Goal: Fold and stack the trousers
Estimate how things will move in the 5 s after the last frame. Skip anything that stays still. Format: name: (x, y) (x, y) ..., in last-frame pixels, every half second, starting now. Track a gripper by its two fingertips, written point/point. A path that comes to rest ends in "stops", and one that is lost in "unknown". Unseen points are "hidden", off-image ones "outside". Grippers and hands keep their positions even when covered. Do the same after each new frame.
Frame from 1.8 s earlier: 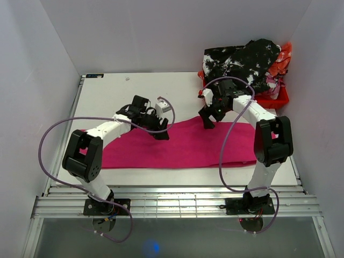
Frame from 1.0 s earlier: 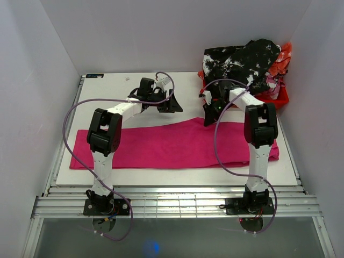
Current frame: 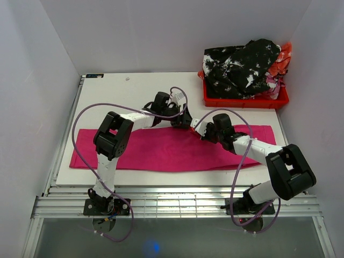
robot's left gripper: (189, 128)/(196, 126) (197, 125)/(204, 124) (200, 134)/(207, 132) (202, 134)/(209, 131) (204, 122)/(207, 120) (202, 113)/(205, 112) (200, 128)/(205, 127) (210, 122)/(214, 120) (204, 113)/(205, 112) (161, 95)/(170, 93) (106, 137)/(117, 134)
robot's right gripper: (206, 133)/(206, 133) (207, 132)/(207, 132) (208, 140)/(213, 128) (230, 148)/(233, 144) (233, 154)/(235, 152) (233, 154)/(235, 152) (233, 154)/(235, 152) (234, 155)/(235, 153) (237, 159)/(238, 158) (237, 153)/(244, 143) (251, 161)/(260, 155)

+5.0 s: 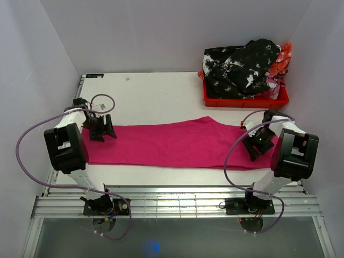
pink trousers: (182, 145) (187, 145) (187, 145) (187, 145) (187, 145) (166, 140) (171, 139) (179, 140) (183, 140) (186, 141) (188, 141)
robot's left gripper: (105, 140)/(117, 136) (80, 142)/(93, 138) (83, 149)/(94, 146) (91, 142)/(96, 140) (94, 142)/(94, 142) (72, 122)/(72, 122) (109, 110)/(109, 110) (153, 124)/(153, 124) (169, 125)/(169, 125) (184, 132)/(184, 132) (184, 134)/(191, 131)
robot's right gripper: (253, 161)/(261, 155) (262, 161)/(271, 156) (260, 162)/(269, 157) (259, 162)/(268, 157) (259, 162)/(267, 158) (252, 154)/(261, 150) (254, 152)/(263, 147) (256, 155)/(264, 152) (255, 160)/(262, 157) stops

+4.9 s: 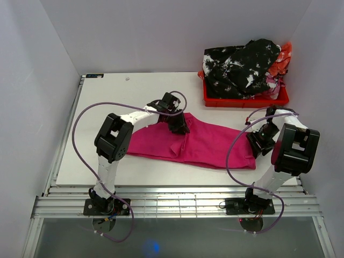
pink trousers: (188, 141) (187, 141) (187, 141) (187, 141) (187, 141) (187, 141) (187, 141) (177, 139) (160, 136) (147, 132) (144, 131)
robot's left gripper: (185, 134)/(190, 132) (158, 111)/(169, 107) (119, 123)/(123, 120) (131, 144)/(134, 140) (117, 139)/(122, 135) (116, 135)/(123, 131) (127, 134)/(129, 132) (128, 134)/(128, 134) (104, 125)/(104, 125) (94, 116)/(94, 116) (93, 114)/(93, 114)
robot's right gripper: (254, 158)/(262, 156) (247, 137)/(255, 134) (195, 132)/(197, 126) (187, 156)/(189, 153) (188, 154)/(191, 149) (233, 146)/(241, 143) (251, 152)/(261, 151) (251, 152)/(261, 152) (241, 142)/(250, 143) (217, 142)/(221, 142) (208, 135)/(209, 136)

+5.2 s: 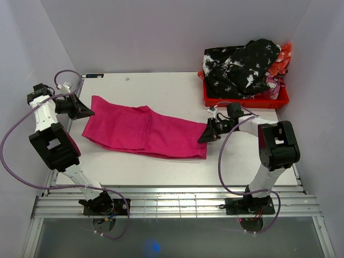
pink trousers: (144, 131) (154, 130) (166, 130) (171, 131) (172, 131) (174, 131) stops
robot's left gripper: (95, 113)/(95, 113) (123, 99)/(123, 99) (166, 100)/(166, 100) (190, 114)/(190, 114) (200, 121)/(200, 121) (200, 129)/(200, 129) (200, 129)/(200, 129) (203, 125)/(203, 125) (200, 131)/(209, 126) (166, 99)/(172, 97) (154, 144)/(155, 142)
robot's right gripper: (198, 141)/(198, 141) (198, 144)/(198, 144) (197, 143)/(197, 143) (197, 143)/(197, 143) (197, 143)/(197, 143) (206, 137)/(206, 137) (204, 142)/(204, 142) (200, 144)/(200, 144) (208, 142)/(208, 143) (205, 121)/(209, 120) (192, 145)/(195, 148)

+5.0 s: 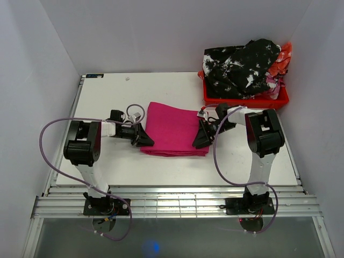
pink trousers: (175, 130) (175, 131) (175, 131) (174, 132) (174, 131) (169, 127) (139, 109) (124, 101) (114, 93) (107, 88) (107, 89)
robot's left gripper: (153, 144)/(155, 143) (151, 135)/(152, 133) (157, 108)/(158, 106) (152, 108)/(158, 105) (171, 118)/(187, 120) (168, 140)/(184, 141) (131, 119)/(146, 116) (118, 110)/(131, 109) (107, 100)/(120, 98) (104, 96)/(118, 94) (100, 89)/(115, 89)
robot's right gripper: (192, 146)/(195, 148) (194, 143)/(197, 143) (188, 122)/(192, 122) (188, 124)/(193, 122) (202, 143)/(213, 142) (217, 131)/(228, 133) (222, 131)/(233, 132) (224, 134)/(235, 134) (230, 137)/(241, 136) (231, 138)/(243, 136) (231, 130)/(242, 128)

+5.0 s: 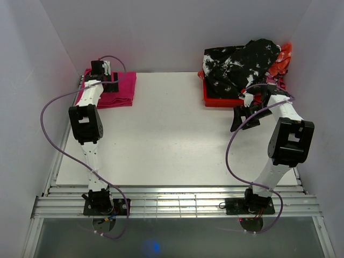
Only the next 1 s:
robot's left gripper: (101, 91)/(116, 91) (100, 75)/(117, 76) (116, 125)/(131, 127)
robot's right gripper: (231, 131)/(242, 129) (239, 113)/(252, 105) (234, 145)/(247, 137)

